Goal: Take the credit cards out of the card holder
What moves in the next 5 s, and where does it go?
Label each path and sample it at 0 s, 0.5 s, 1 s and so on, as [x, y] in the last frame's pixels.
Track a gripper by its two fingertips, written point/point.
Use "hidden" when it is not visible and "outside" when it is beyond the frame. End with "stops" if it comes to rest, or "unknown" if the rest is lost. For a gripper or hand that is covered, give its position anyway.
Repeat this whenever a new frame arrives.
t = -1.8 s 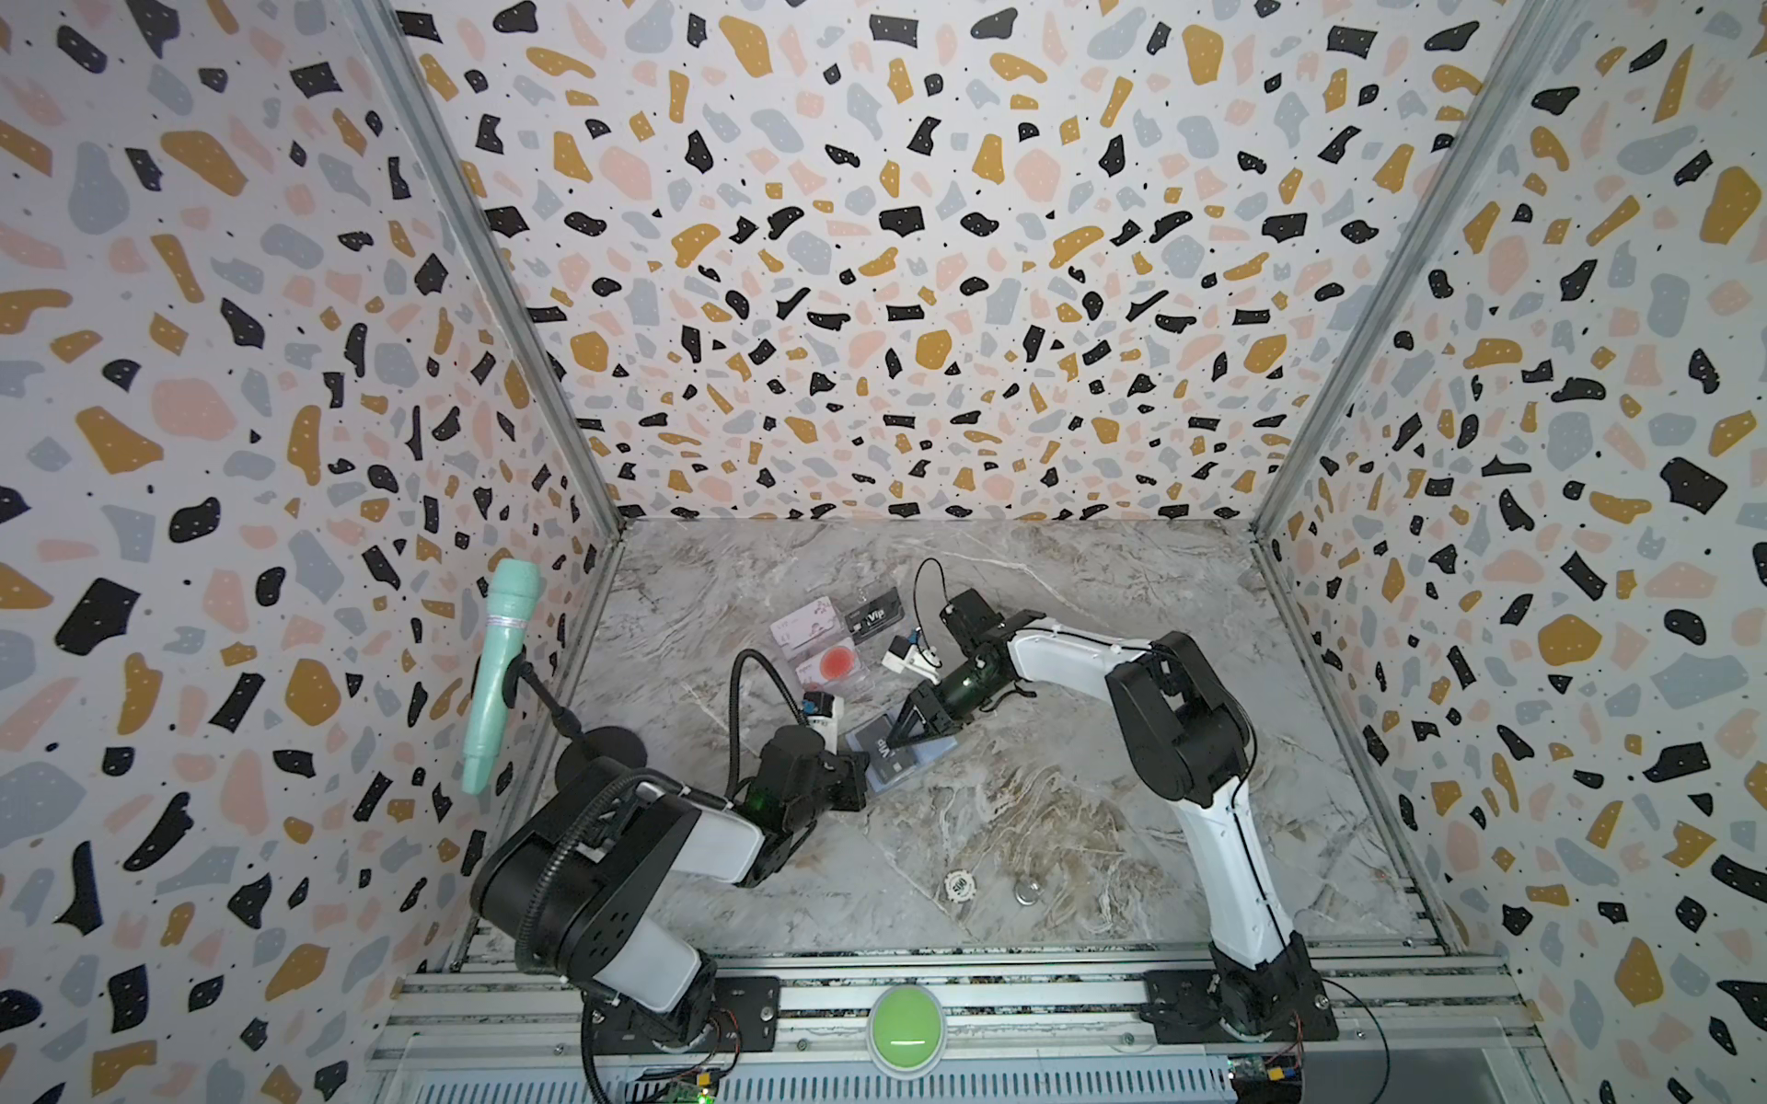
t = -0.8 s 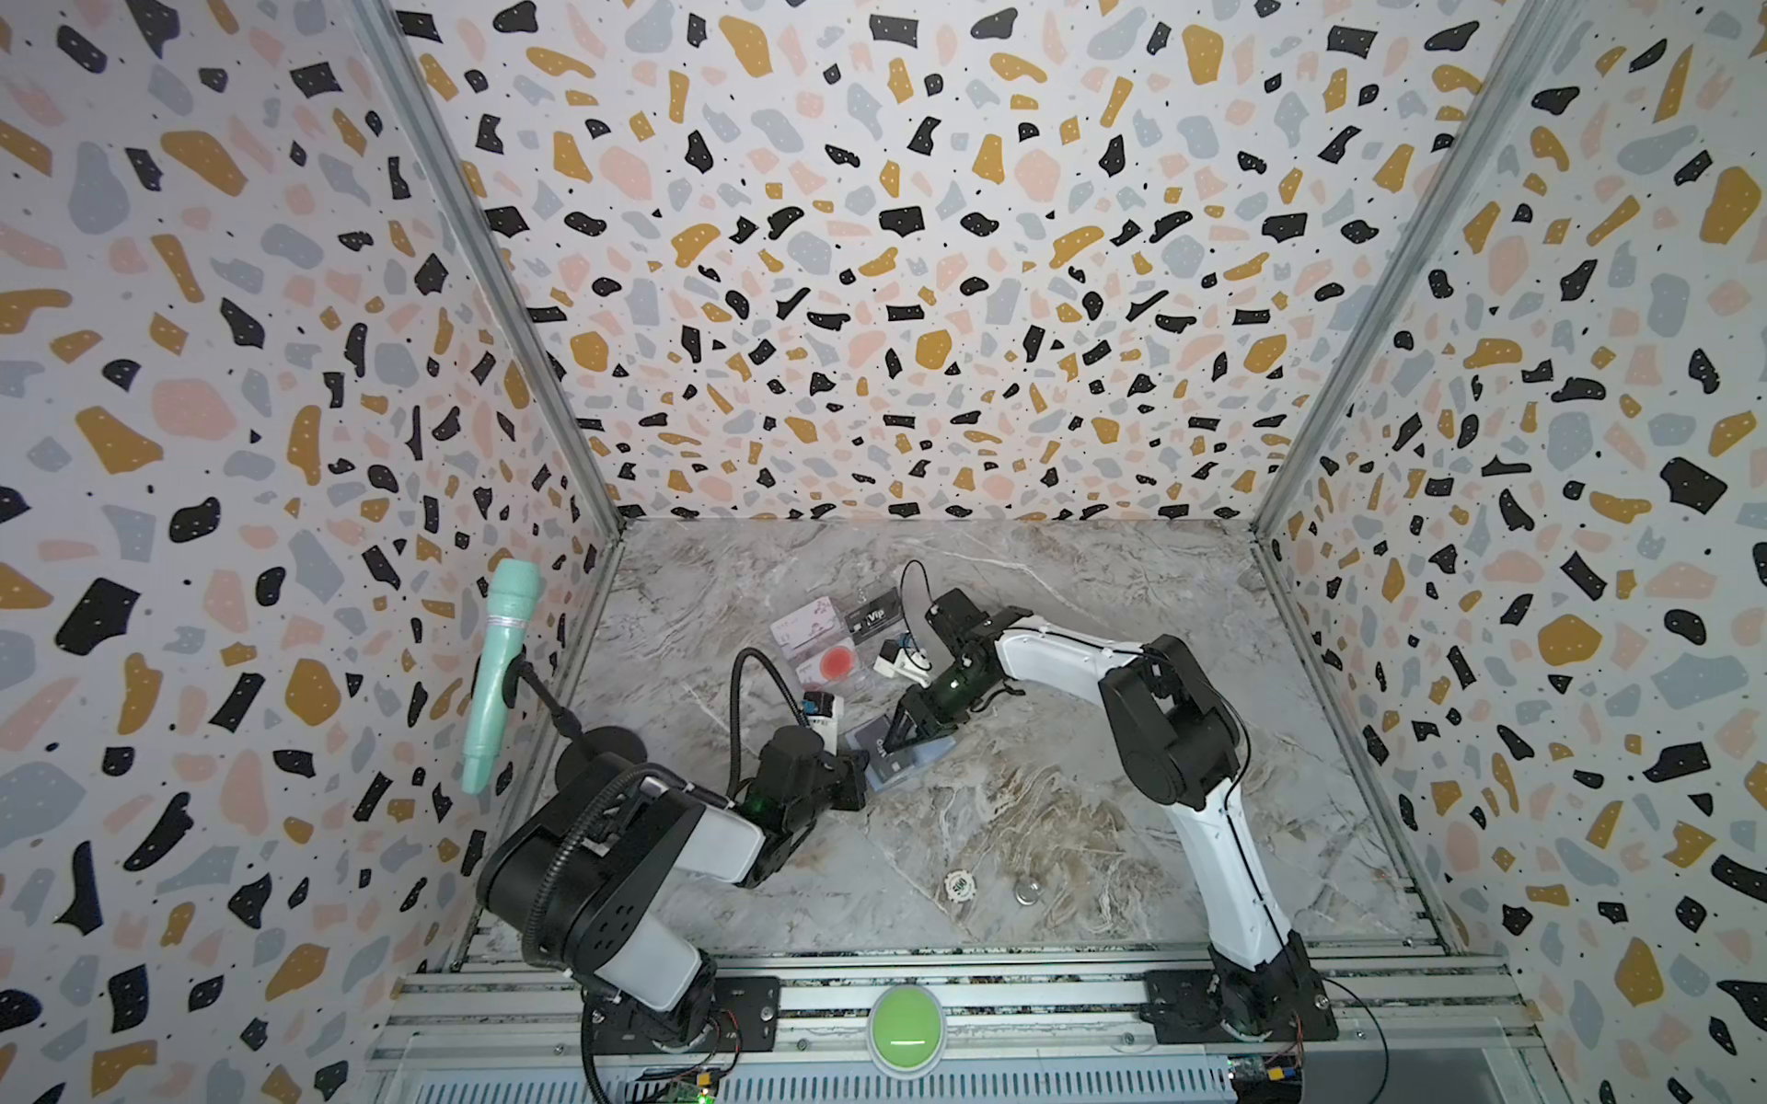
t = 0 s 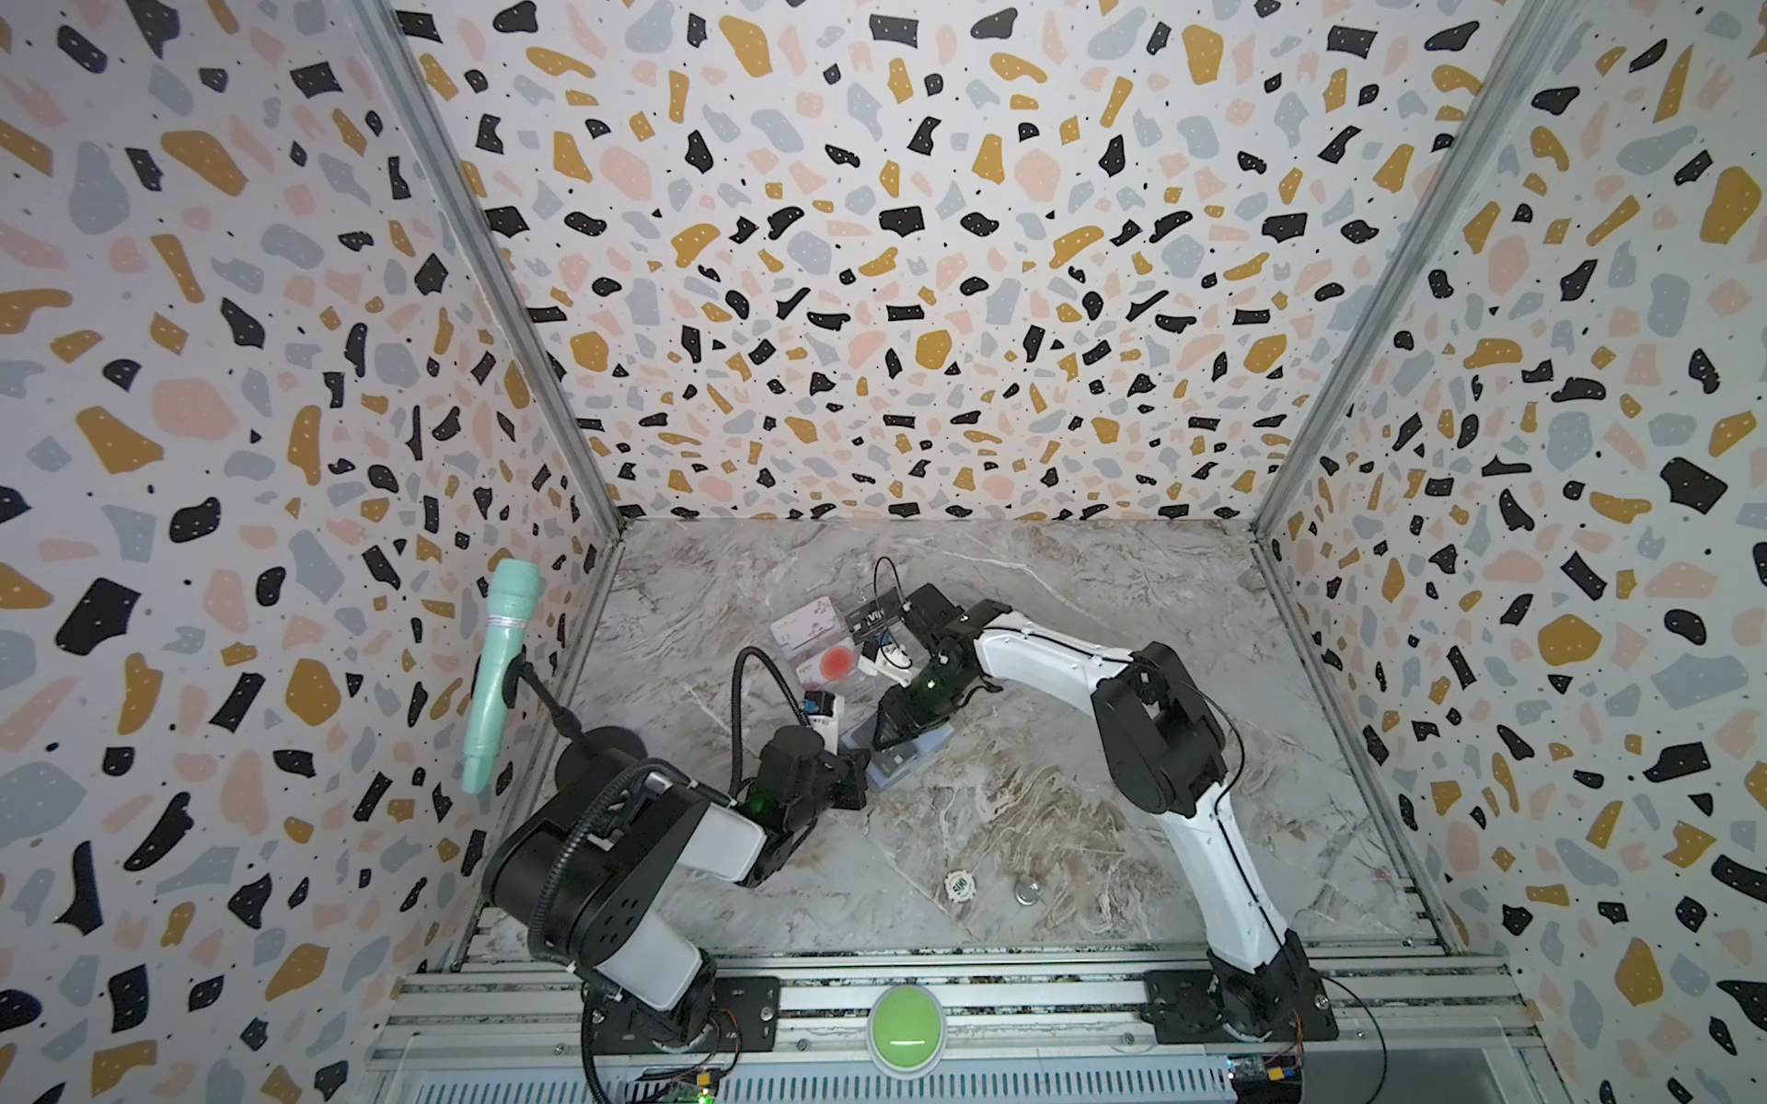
robot's left gripper: [867, 756]/[867, 756] [868, 756]/[868, 756] [868, 756]/[868, 756] [868, 755]/[868, 755] [868, 755]/[868, 755] [870, 754]/[870, 754] [872, 748]/[872, 748] [860, 718]/[860, 718] [874, 741]/[874, 741] stops

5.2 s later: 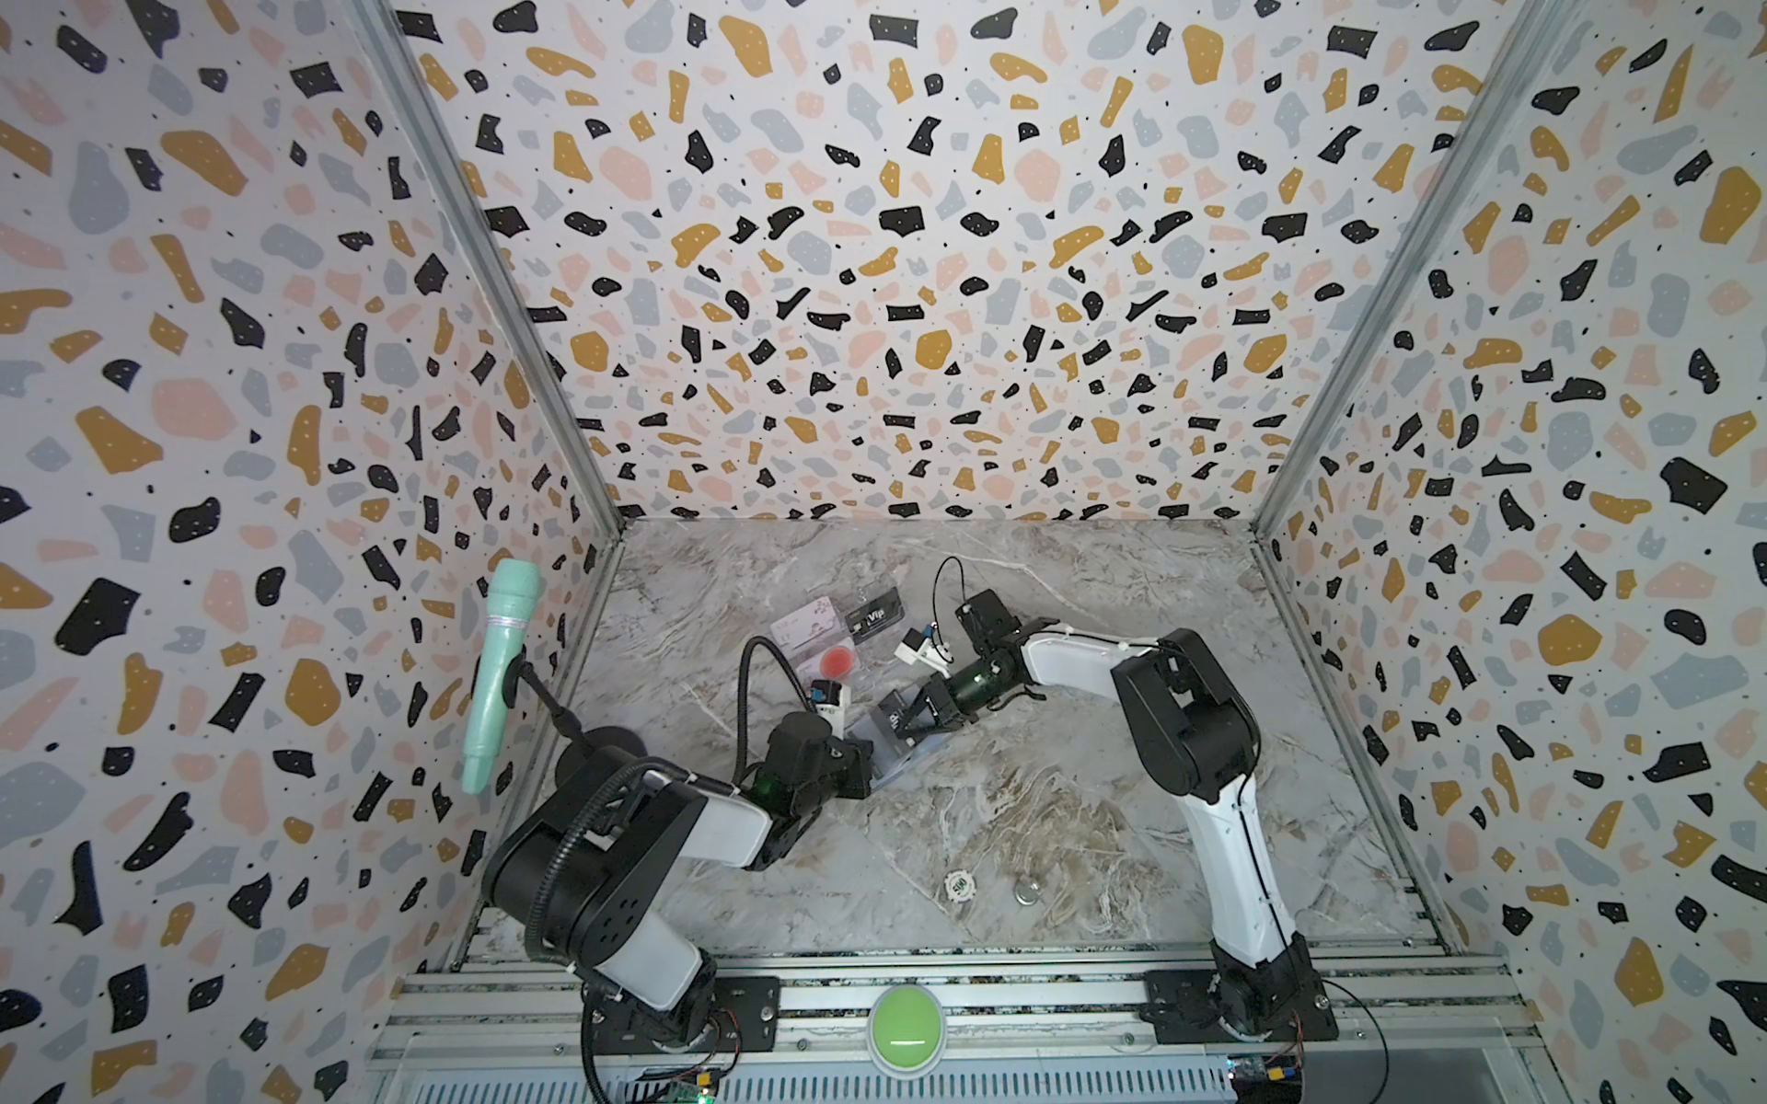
black credit card: [897, 715] [909, 700] [932, 683] [944, 671] [945, 665] [933, 665] [913, 646] [893, 627] [878, 611] stops
robot's left gripper: [871, 748]/[871, 748] [868, 748]/[871, 748] [873, 715]/[903, 719] [917, 678]/[929, 687] [929, 685]/[931, 687] [929, 685]/[930, 686] [935, 667]/[935, 667] [897, 586]/[897, 586] [868, 606]/[868, 606] [863, 600]/[863, 600] [876, 608]/[876, 608]
robot's right gripper: [896, 734]/[897, 734] [910, 718]/[910, 718] [932, 700]/[932, 700] [959, 676]/[959, 676] [945, 686]/[945, 686] [932, 687]/[932, 686] [947, 685]/[945, 674] [985, 678]/[1004, 659] [1008, 711]/[1034, 694] [1012, 727]/[1037, 711] [1011, 728]/[1037, 712]

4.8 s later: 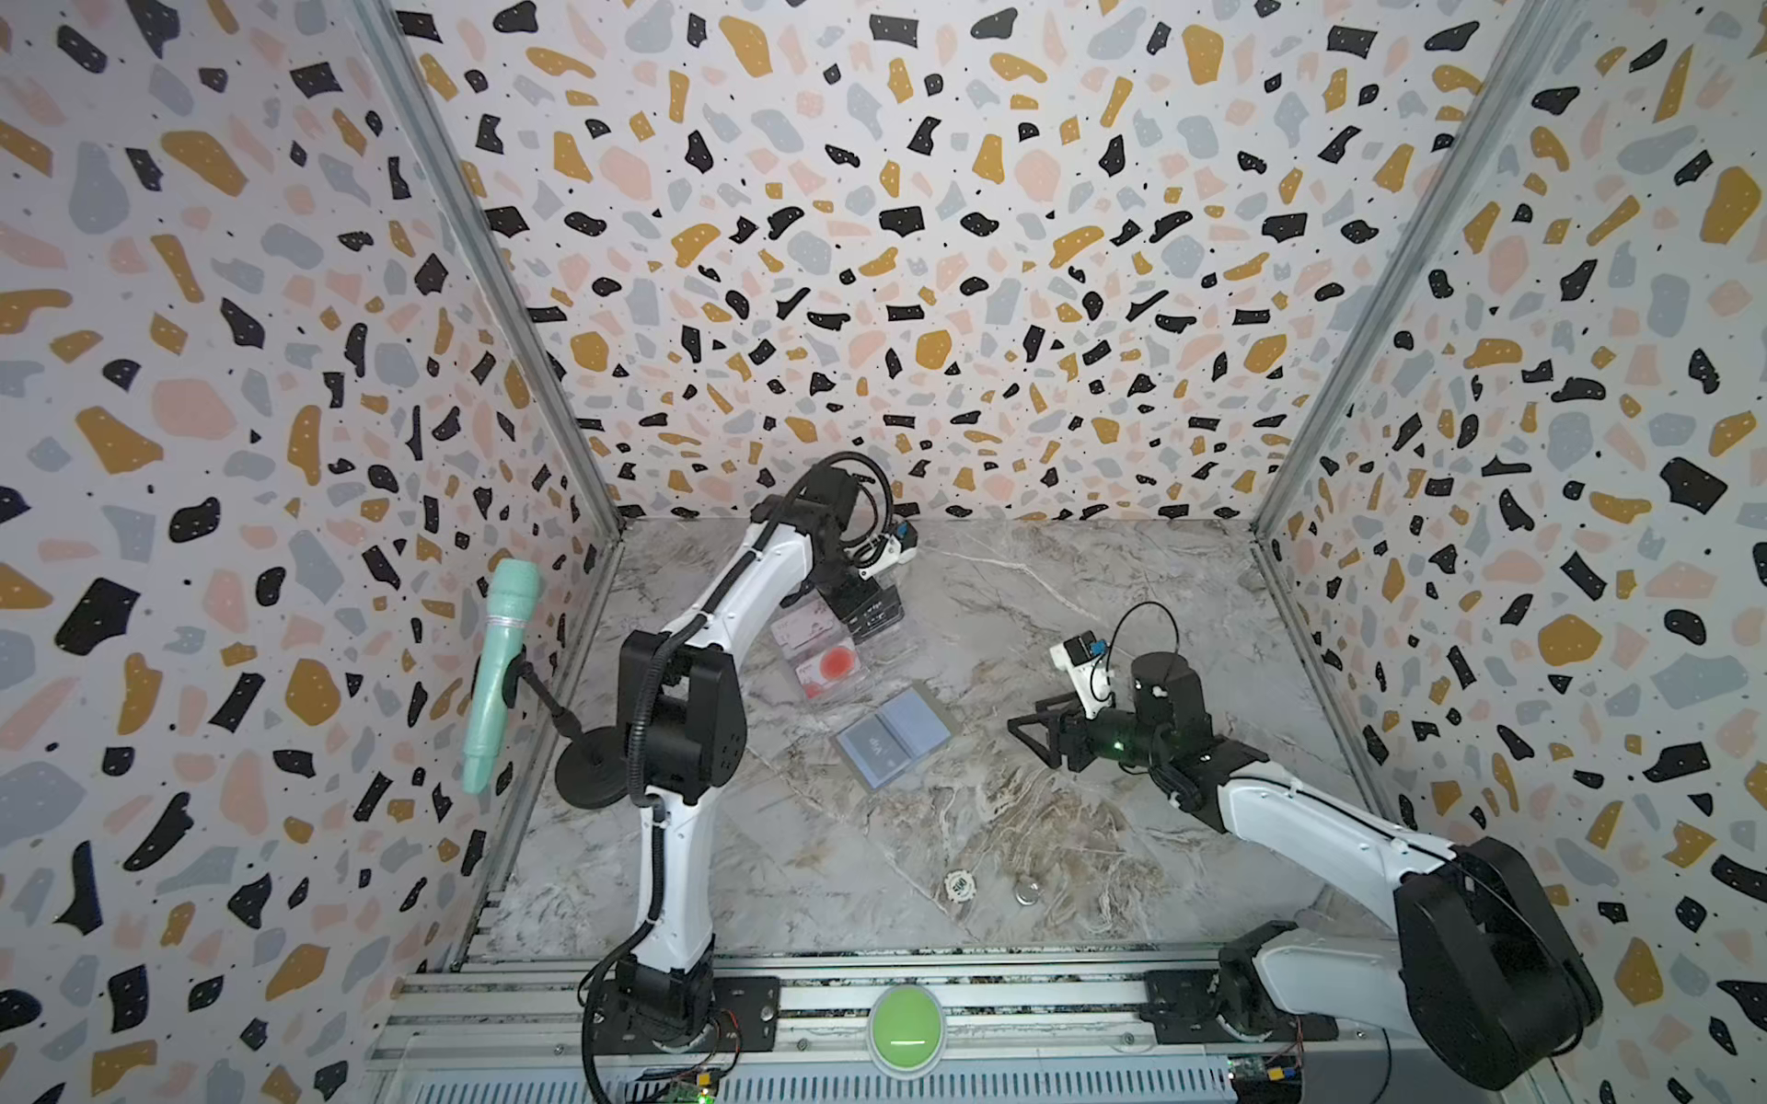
robot's left gripper: [874, 606]/[874, 606] [875, 604]/[875, 604] [872, 601]/[872, 601] [871, 608]/[872, 608] [867, 596]/[875, 605] [852, 569]/[870, 585] [832, 647]/[855, 658] [841, 762]/[850, 763] stops
robot's right gripper: [1011, 724]/[1036, 708] [1012, 731]/[1038, 716] [1012, 729]/[1037, 714] [1012, 729]/[1038, 714] [1012, 728]/[1038, 713] [1013, 729]/[1040, 714] [996, 730]/[1024, 711] [948, 730]/[980, 707] [890, 757]/[919, 727] [867, 766]/[894, 734] [871, 766]/[893, 740]

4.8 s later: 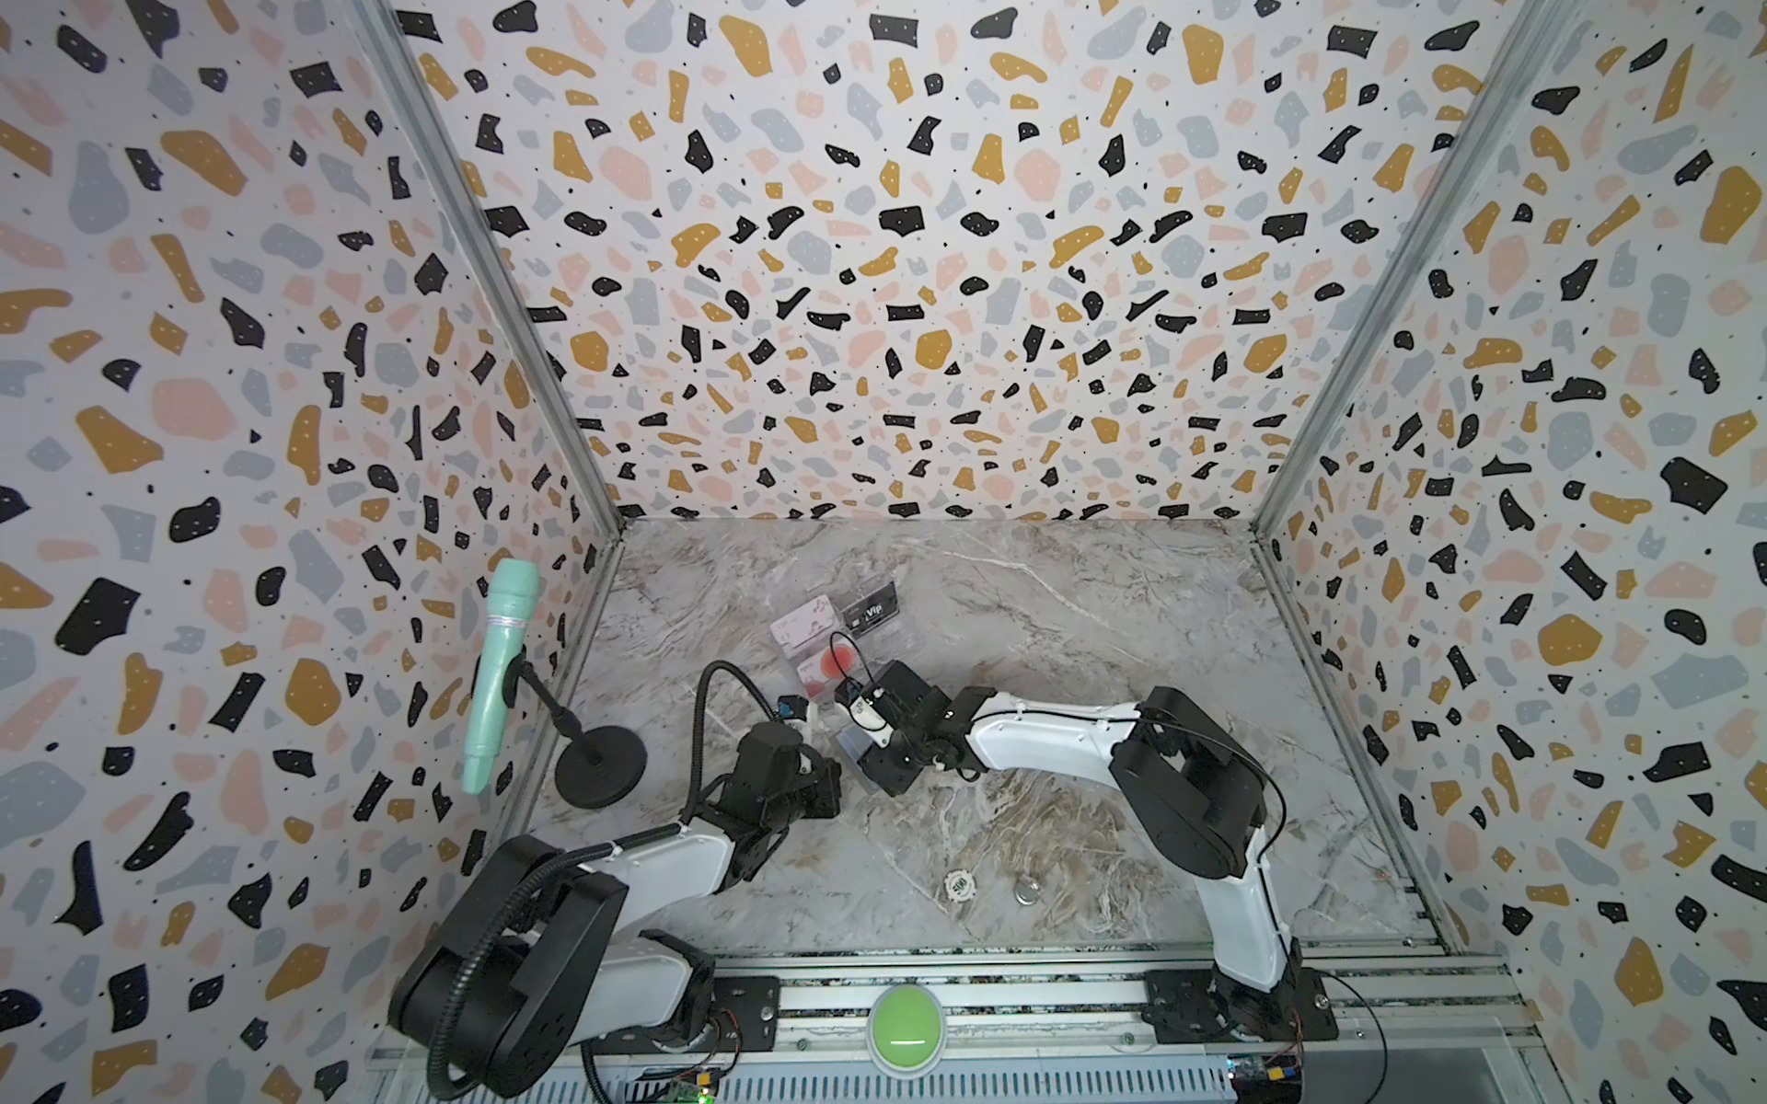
robot's left gripper: [834, 770]/[839, 769] [833, 772]/[838, 772] [833, 772]/[838, 771] [834, 772]/[839, 772] [835, 771]/[840, 771] [835, 771]/[840, 771] [835, 771]/[840, 771] [836, 772]/[841, 772] [837, 772]/[842, 772] [842, 769]/[846, 769] [889, 720]/[890, 721]
robot's right gripper: [869, 770]/[893, 740] [868, 770]/[892, 741] [876, 765]/[902, 735] [877, 766]/[901, 739] [874, 758]/[900, 727] [880, 762]/[906, 731] [884, 757]/[905, 733] [888, 753]/[907, 732] [904, 737]/[917, 722] [918, 725]/[928, 714] [922, 722]/[932, 713]

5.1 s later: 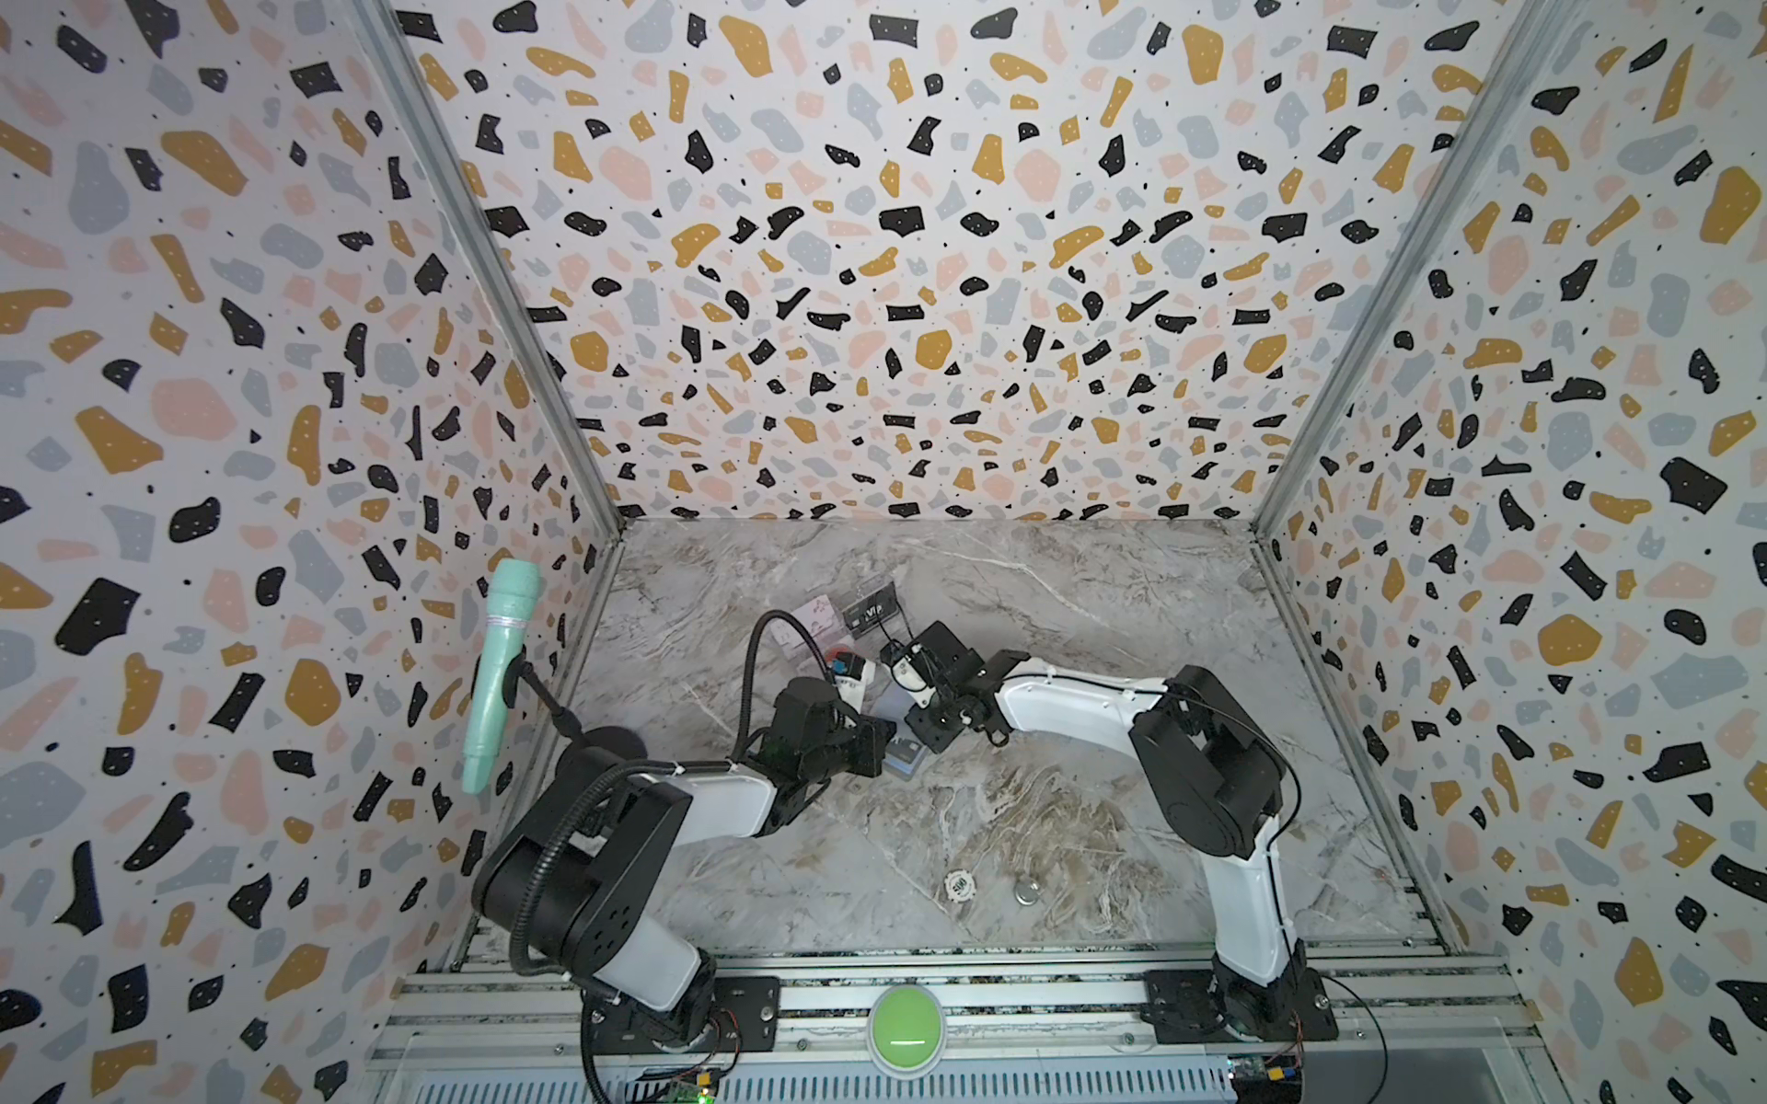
robot's right gripper: [923, 721]/[933, 712] [923, 721]/[932, 712] [915, 730]/[937, 708] [915, 741]/[941, 709] [911, 757]/[936, 724] [913, 741]/[932, 716] [925, 718]/[937, 706] [945, 680]/[964, 667] [936, 682]/[962, 669] [935, 694]/[951, 687] [955, 710]/[955, 710]

